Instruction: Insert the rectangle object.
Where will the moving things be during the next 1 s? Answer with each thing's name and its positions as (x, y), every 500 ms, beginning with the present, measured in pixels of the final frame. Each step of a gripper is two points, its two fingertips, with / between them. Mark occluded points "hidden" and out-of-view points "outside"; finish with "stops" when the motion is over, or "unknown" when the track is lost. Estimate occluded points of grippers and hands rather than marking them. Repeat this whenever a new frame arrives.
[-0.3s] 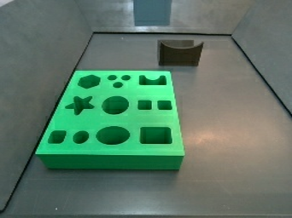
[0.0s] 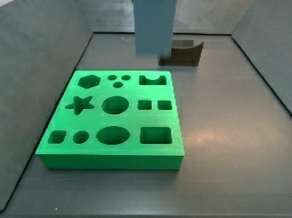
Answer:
blue rectangular block: (154, 21) (161, 75) (158, 109)
robot gripper: (132, 5)/(177, 5) (138, 73)/(184, 73) (136, 109)/(178, 109)

